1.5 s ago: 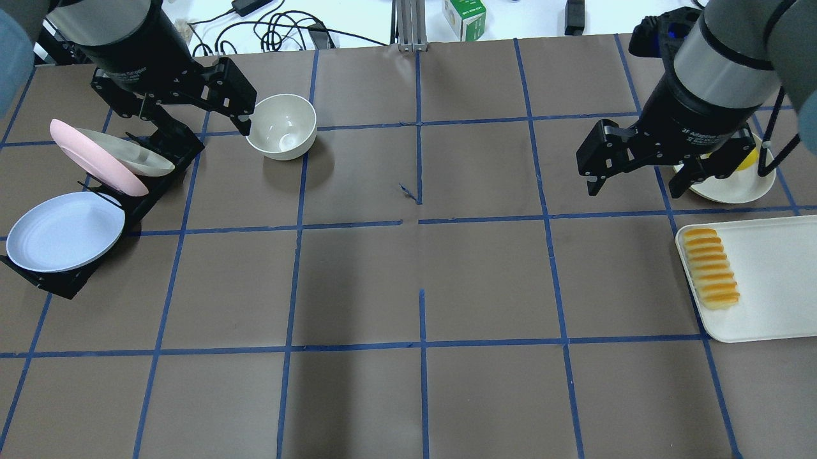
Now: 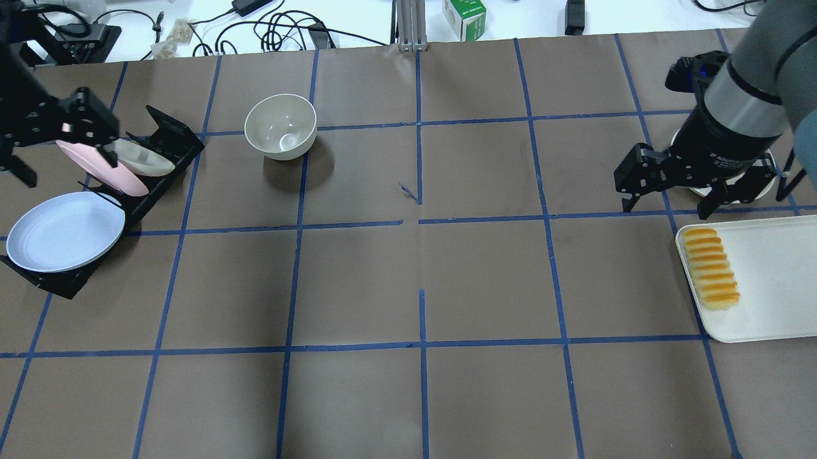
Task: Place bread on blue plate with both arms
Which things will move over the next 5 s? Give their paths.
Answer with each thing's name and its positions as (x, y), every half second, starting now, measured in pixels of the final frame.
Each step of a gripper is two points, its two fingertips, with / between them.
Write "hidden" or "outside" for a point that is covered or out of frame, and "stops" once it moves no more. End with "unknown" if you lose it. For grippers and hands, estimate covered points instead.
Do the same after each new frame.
blue plate: (65, 232) (65, 232) (65, 232) (65, 232) (65, 232) (64, 232) (60, 232) (50, 230) (40, 224) (131, 220) (301, 208)
ridged golden bread: (711, 268) (711, 268) (711, 268) (711, 268) (711, 268) (712, 269) (718, 272) (727, 266) (734, 241) (693, 221) (655, 208)
robot's left gripper: outside/(70, 180) outside outside/(11, 237) outside/(33, 244) (9, 266)/(37, 250) (25, 258)/(25, 258) (19, 256)/(19, 256) outside outside (59, 240)/(59, 240) (249, 228)/(249, 228)
robot's right gripper: (645, 210)/(711, 218) (685, 227)/(743, 233) (691, 232)/(745, 234) (684, 243)/(736, 244) (687, 251)/(740, 252) (689, 257)/(734, 258) (704, 263)/(722, 264) (719, 258)/(727, 258) (731, 230)/(739, 230) (688, 213)/(694, 214) (650, 195)/(656, 196)

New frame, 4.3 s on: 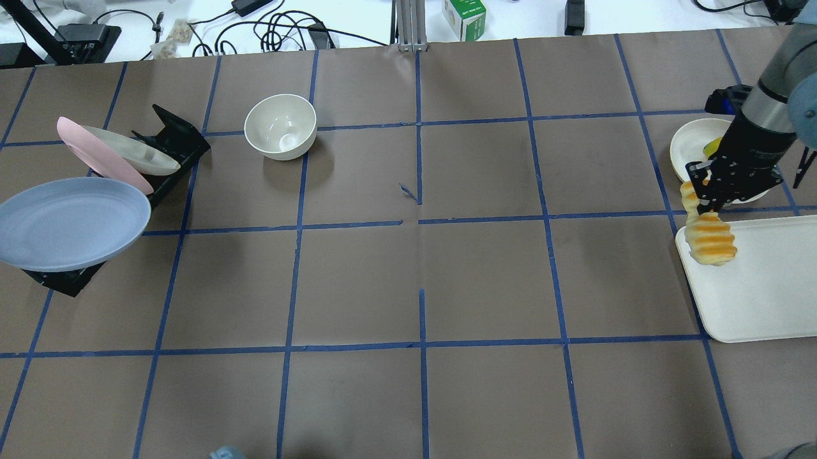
blue plate: (69, 224) (239, 213) (361, 221) (406, 233) (414, 239) stops
ridged golden bread: (707, 226) (669, 213) (610, 195) (551, 192) (497, 196) (445, 211) (417, 235) (409, 239) (403, 239) stops
robot's left gripper: outside (192, 232)/(192, 232) (314, 236)/(314, 236) (367, 253)/(367, 253) (340, 231)/(357, 224) (251, 198)/(294, 189) (186, 178)/(244, 173) (162, 160)/(230, 154) (171, 158)/(239, 154) stops
robot's right gripper: (702, 214)/(708, 215) (669, 206)/(675, 206) (608, 177)/(614, 178) (548, 172)/(554, 173) (494, 177)/(499, 178) (443, 193)/(449, 193) (413, 217)/(418, 217) (402, 227)/(412, 227) (390, 226)/(428, 229) (423, 186)/(471, 189) (508, 152)/(566, 156)

